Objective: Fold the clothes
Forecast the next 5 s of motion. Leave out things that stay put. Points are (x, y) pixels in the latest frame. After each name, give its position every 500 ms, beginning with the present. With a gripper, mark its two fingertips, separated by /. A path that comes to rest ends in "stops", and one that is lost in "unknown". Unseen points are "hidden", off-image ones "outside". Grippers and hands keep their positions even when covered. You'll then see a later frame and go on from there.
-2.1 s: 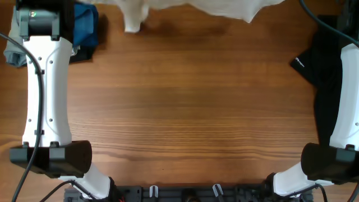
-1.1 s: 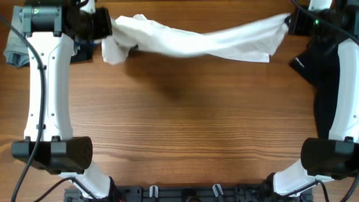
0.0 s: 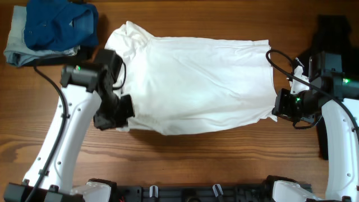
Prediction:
white t-shirt: (190, 84) (187, 88) (190, 90) (190, 90) (190, 90) (190, 90) (190, 90) (195, 95) (199, 100) stops
robot's left gripper: (126, 124)/(126, 124) (122, 145)/(140, 139) (134, 85)/(153, 79) (124, 17)/(145, 14) (122, 27)/(141, 25) (124, 32)/(135, 31) (128, 27)/(128, 27) (143, 58)/(144, 58) (135, 91)/(144, 91) (135, 70)/(149, 70) (136, 72)/(141, 72)
robot's right gripper: (274, 112)/(274, 112) (273, 111)/(278, 113) (266, 71)/(286, 75) (265, 42)/(283, 44) (258, 47)/(275, 48) (258, 47)/(275, 47) (259, 46)/(276, 47) (258, 50)/(275, 51) stops

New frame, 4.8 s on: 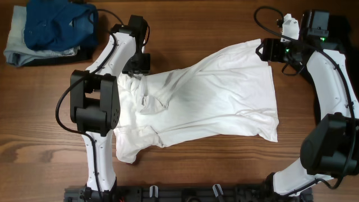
robot's left gripper: (133, 73)/(144, 73) (136, 78)/(136, 78) (96, 75)/(96, 75) (92, 72)/(92, 72) (134, 95)/(138, 95) (138, 107)/(147, 107) (134, 107)/(142, 106) (134, 103)/(142, 103) (136, 100)/(143, 99) stops

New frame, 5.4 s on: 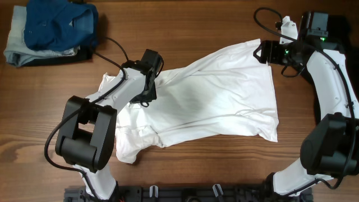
white t-shirt: (197, 100) (197, 100) (197, 100) (197, 100) (198, 100) (198, 100) (198, 100) (197, 98) (197, 93) (198, 84) (199, 78)
robot's left gripper: (135, 99)/(142, 98) (135, 99)/(142, 98) (135, 101)/(141, 101) (136, 101)/(136, 101) (134, 77)/(134, 77) (134, 77)/(134, 77) (134, 77)/(134, 77) (132, 75)/(133, 75) (109, 44)/(109, 44) (106, 7)/(106, 7) (105, 3)/(105, 3)
robot's right gripper: (255, 54)/(274, 55) (255, 54)/(274, 55) (255, 54)/(274, 55) (255, 54)/(274, 55) (253, 50)/(272, 51) (251, 42)/(268, 43) (249, 43)/(261, 43) (256, 48)/(256, 48) (287, 23)/(287, 23) (291, 14)/(291, 14) (293, 8)/(293, 8)

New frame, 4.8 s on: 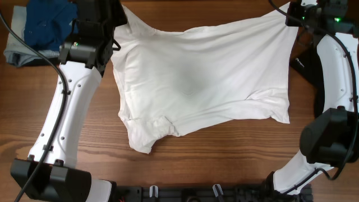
white t-shirt: (199, 76) (199, 81) (200, 93) (200, 98) (201, 97) (203, 96) (201, 99) (201, 99) (201, 99) (201, 99) (206, 94)
robot's left gripper: (104, 1)/(104, 1) (111, 21)/(111, 21) (130, 63)/(130, 63) (142, 88)/(142, 88) (137, 85)/(137, 85) (135, 86)/(135, 86) (135, 86)/(135, 86) (132, 86)/(132, 86) stops
robot's right gripper: (293, 8)/(293, 8) (289, 22)/(289, 22) (289, 43)/(290, 43) (281, 61)/(282, 61) (294, 47)/(295, 47) (290, 51)/(290, 51) (281, 75)/(281, 75) (273, 67)/(288, 69) (271, 71)/(284, 73) (278, 71)/(278, 71) (295, 48)/(295, 48)

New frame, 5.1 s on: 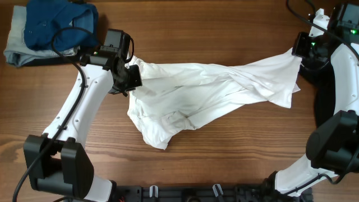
white t-shirt: (207, 93) (213, 85) (210, 86) (208, 87) (208, 87) (208, 86) (200, 81) (193, 76) (188, 75) (195, 98) (192, 89)
robot's left gripper: (132, 86)/(132, 86) (132, 84)/(132, 84) (132, 86)/(132, 86) (132, 86)/(132, 86) (132, 86)/(132, 86) (126, 84)/(126, 84) (119, 73)/(119, 73) (85, 23)/(85, 23) (34, 3)/(34, 3) outside outside
robot's right gripper: (295, 48)/(295, 48) (296, 29)/(298, 30) (278, 62)/(299, 75) (277, 78)/(295, 88) (286, 88)/(294, 92) (299, 68)/(299, 68) (310, 22)/(310, 22) (330, 15)/(330, 15) outside outside outside

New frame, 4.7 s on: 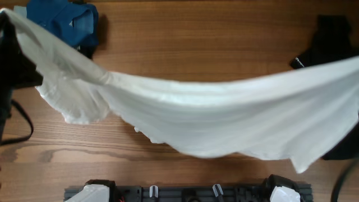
white t-shirt: (199, 109) (187, 76) (189, 111) (199, 103) (204, 82) (201, 79) (197, 78) (199, 85) (199, 85) (199, 88) (199, 88)
robot's left gripper: (9, 9)/(9, 9) outside outside outside outside outside (129, 30)/(129, 30) (125, 53)/(125, 53) (124, 75)/(124, 75) (106, 71)/(106, 71) (119, 73)/(119, 73)
robot's right gripper: outside outside outside (355, 0)/(355, 0) outside (273, 2)/(273, 2) (272, 29)/(273, 30) (282, 50)/(282, 50) (283, 65)/(284, 65) (291, 64)/(291, 64) (273, 69)/(273, 69)

